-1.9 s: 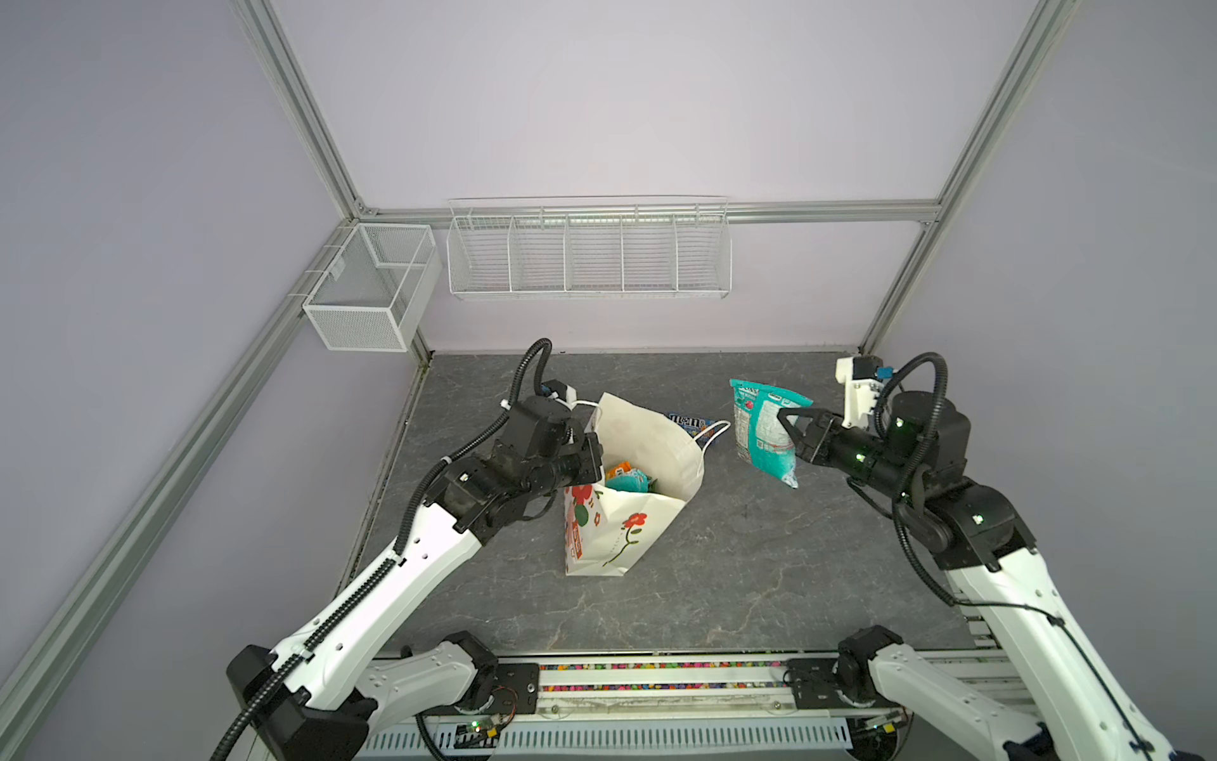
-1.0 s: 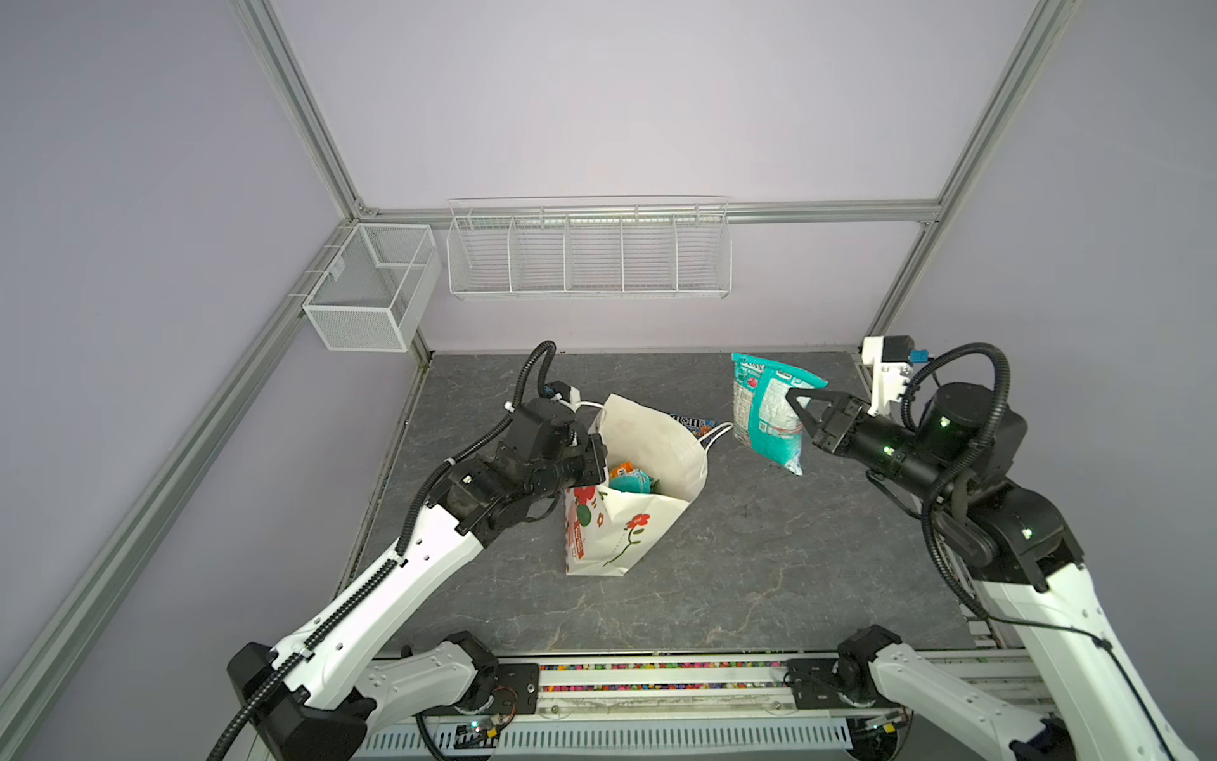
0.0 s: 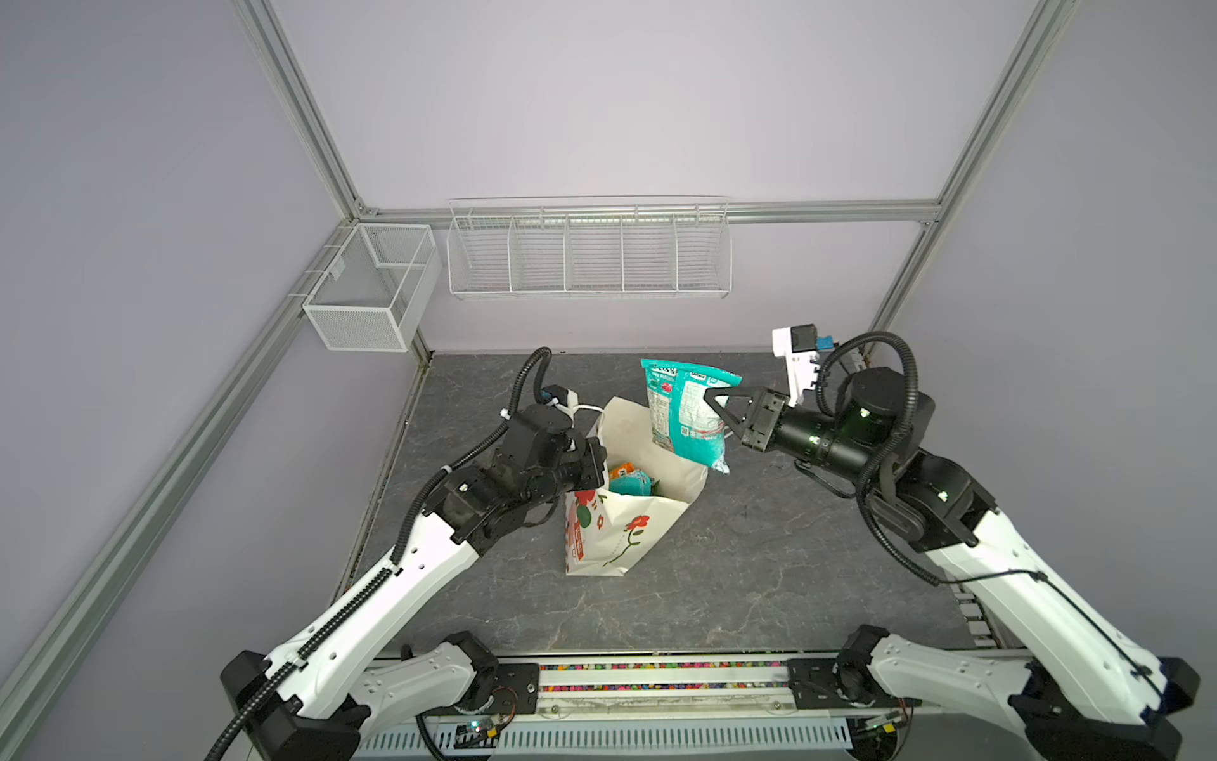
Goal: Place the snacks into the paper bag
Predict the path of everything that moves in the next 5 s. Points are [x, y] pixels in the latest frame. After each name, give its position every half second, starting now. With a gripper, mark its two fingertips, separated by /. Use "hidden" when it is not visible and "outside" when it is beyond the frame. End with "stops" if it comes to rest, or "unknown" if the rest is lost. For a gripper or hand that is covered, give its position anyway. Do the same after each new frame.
teal snack pouch: [688, 413] [671, 415] [654, 421] [642, 427] [639, 435] [637, 443] [633, 447] [627, 448] [625, 454] [622, 460] [620, 470]
right gripper: [704, 392]/[707, 398] [682, 397]/[686, 403] [661, 402]/[665, 408] [647, 408]/[651, 413] [645, 414]/[649, 420] [642, 420]/[646, 426] [637, 425]/[641, 431] [629, 429]/[633, 435] [630, 442]/[635, 450] [631, 443]/[643, 462] [645, 430]/[654, 445]

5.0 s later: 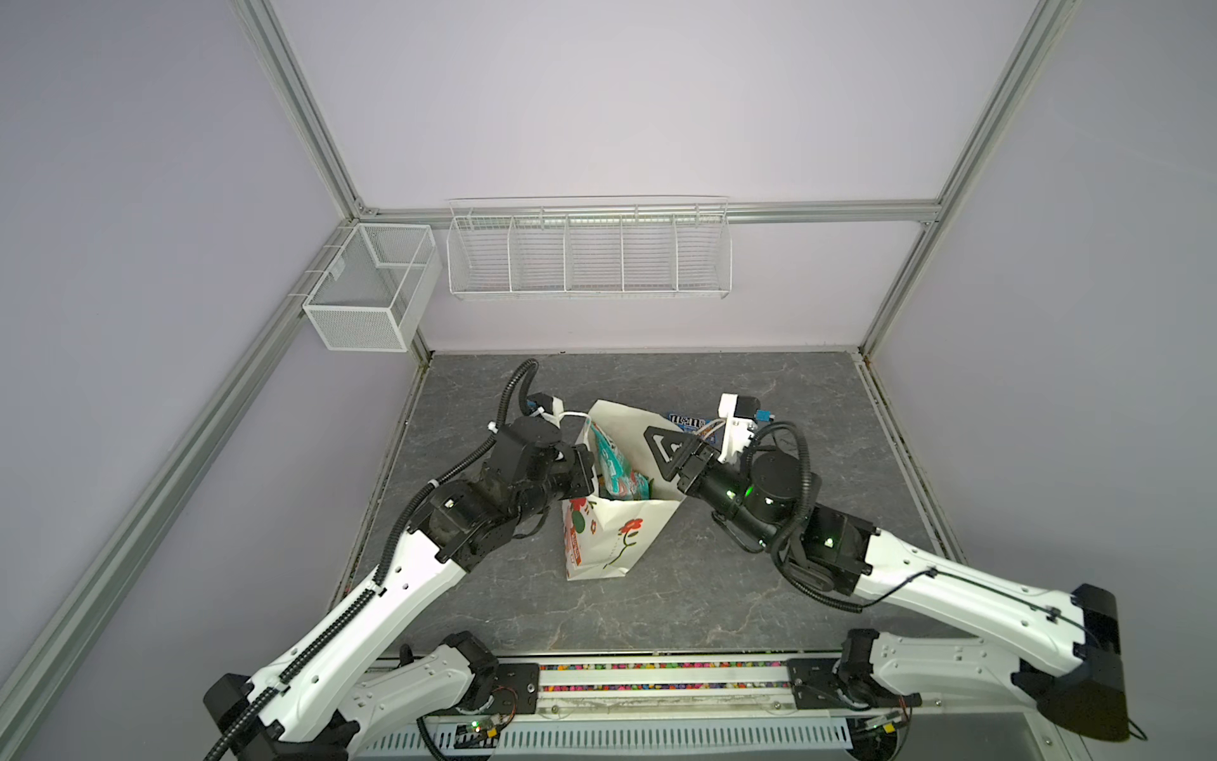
teal snack pouch: [620, 470] [619, 470] [616, 468] [615, 466] [609, 463] [599, 465] [593, 469] [590, 466] stops
left gripper: [586, 479]/[591, 479] [586, 479]/[592, 479] [590, 478]/[595, 478] [588, 478]/[594, 478] [578, 485]/[584, 485] [571, 489]/[577, 489] [568, 488]/[574, 488] [565, 482]/[571, 482] [562, 475]/[568, 475] stops
right gripper: [645, 430]/[654, 445] [614, 428]/[630, 457] [606, 460]/[616, 483] [610, 453]/[619, 480] [605, 451]/[620, 478] [609, 448]/[630, 473] [628, 440]/[652, 463] [657, 429]/[677, 453] [691, 417]/[706, 443] [711, 415]/[725, 438] [714, 415]/[728, 435]

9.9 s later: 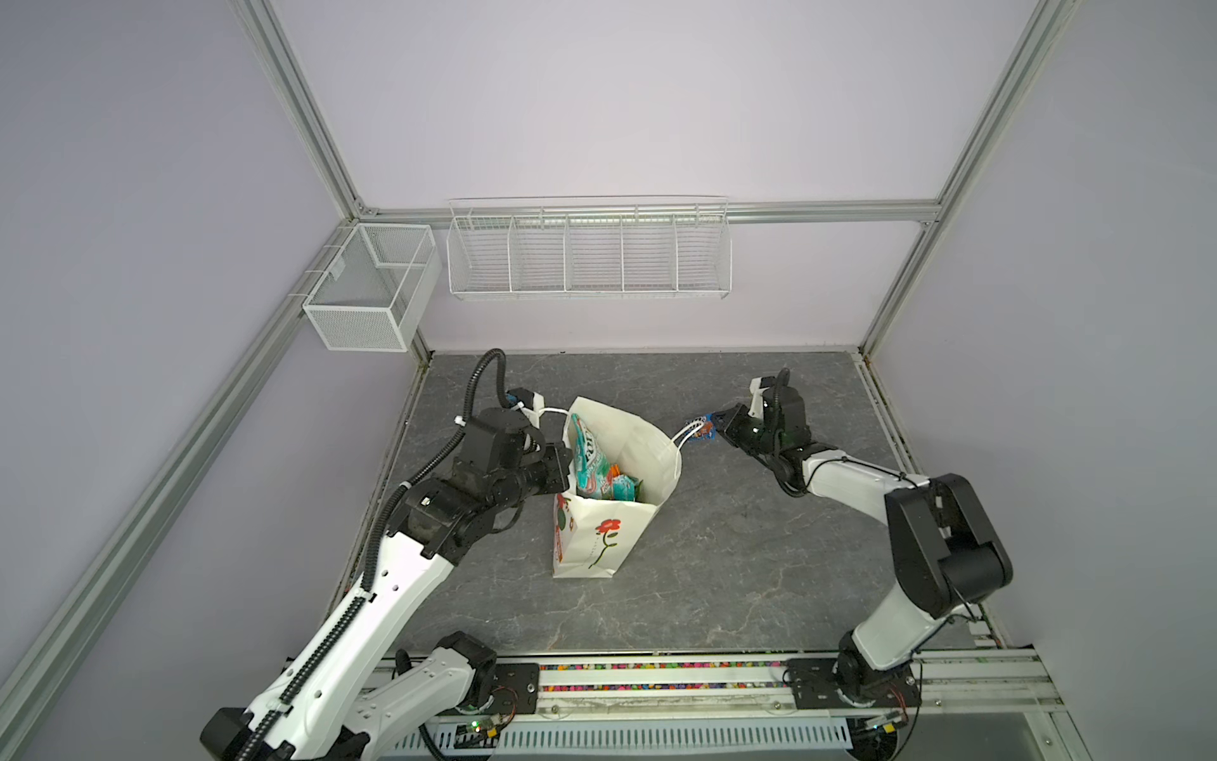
blue M&M's packet: [705, 426] [713, 415] [721, 398] [721, 390] [707, 393] [667, 407] [654, 417] [648, 426] [642, 430] [643, 445] [651, 477]
right gripper: [717, 420]/[721, 426] [723, 405]/[726, 411] [733, 387]/[736, 392] [733, 381]/[737, 387] [722, 385]/[726, 390] [683, 396]/[687, 401] [667, 405]/[671, 411] [659, 413]/[663, 419] [652, 415]/[656, 420] [654, 415]/[663, 426] [665, 416]/[681, 439]

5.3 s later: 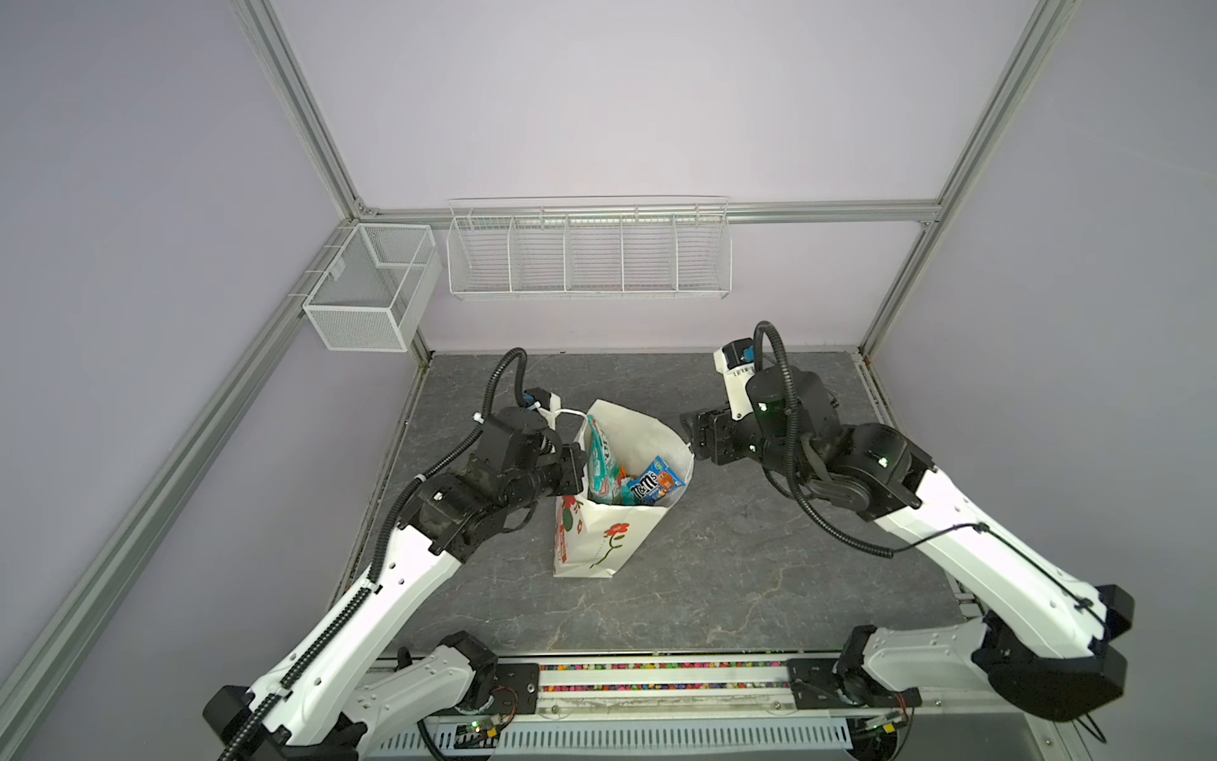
white paper bag with red flower: [618, 487] [618, 487] [618, 487] [624, 487] [637, 478] [648, 457] [654, 441] [654, 447] [645, 452] stops
teal snack pouch: [603, 464] [601, 462] [601, 462] [601, 464] [610, 453] [624, 432] [635, 419] [635, 422] stops
blue M&M's packet: [652, 483] [652, 481] [652, 481] [652, 478] [650, 472] [660, 455] [667, 441] [669, 449] stops
left gripper: [578, 476]/[584, 476] [576, 476]/[582, 476] [576, 476]/[582, 476] [576, 478]/[582, 478] [586, 466]/[591, 466] [601, 441]/[607, 441] [610, 422]/[616, 422] [610, 426]/[616, 426] [603, 410]/[625, 405] [589, 404]/[611, 396] [556, 410]/[571, 405]
right gripper: [681, 417]/[694, 441] [687, 436]/[698, 455] [696, 441]/[704, 451] [696, 432]/[702, 439] [696, 403]/[702, 411] [702, 390]/[707, 398] [709, 380]/[713, 388] [711, 384]/[717, 392] [688, 384]/[704, 403] [685, 393]/[702, 412] [713, 392]/[730, 420]

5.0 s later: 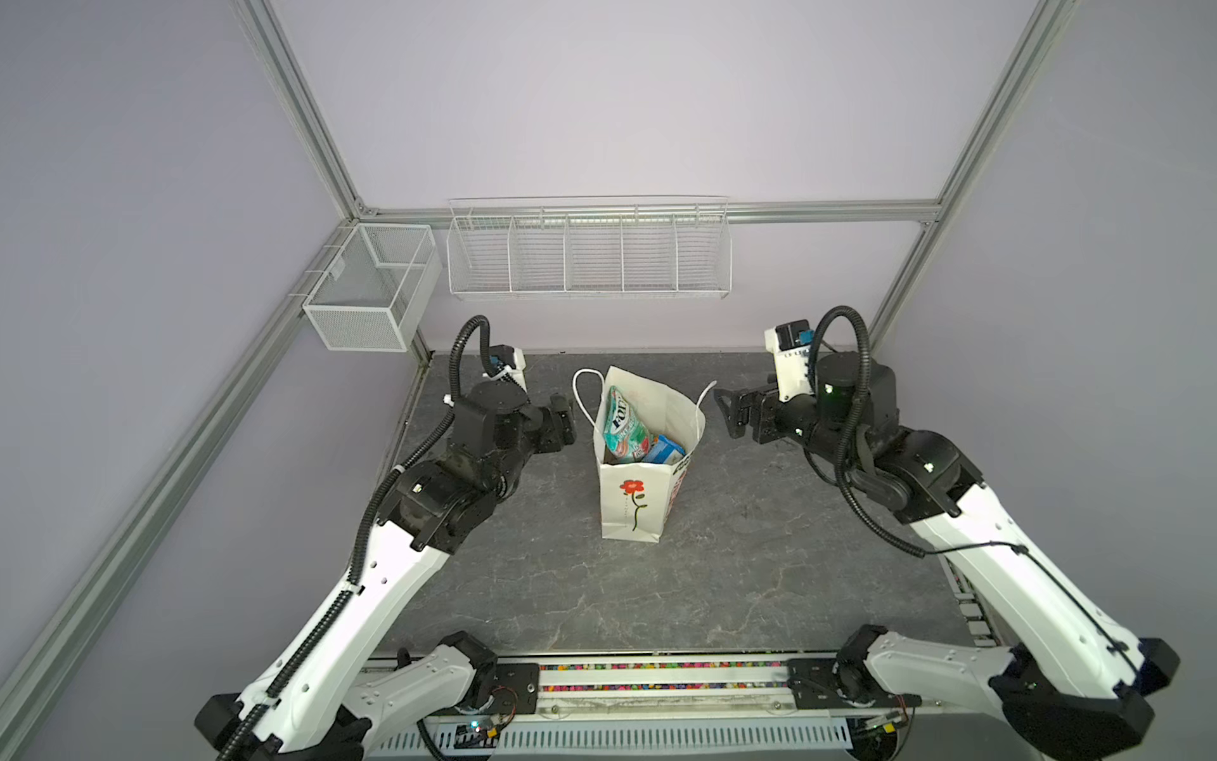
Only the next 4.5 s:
left gripper: [553, 411]/[569, 405] [523, 432]/[544, 425] [498, 443]/[527, 437] [455, 467]/[525, 469] [444, 486]/[535, 492] [449, 496]/[542, 499] [448, 500]/[544, 500] [444, 505]/[541, 502] [435, 508]/[531, 509] [427, 509]/[522, 514]
right gripper: [715, 392]/[732, 420] [745, 408]/[756, 442] [769, 429]/[776, 465] [783, 457]/[787, 493] [791, 479]/[791, 513] [798, 493]/[795, 525] [803, 500]/[798, 529] [812, 499]/[802, 528] [817, 493]/[805, 523] [823, 488]/[809, 518]

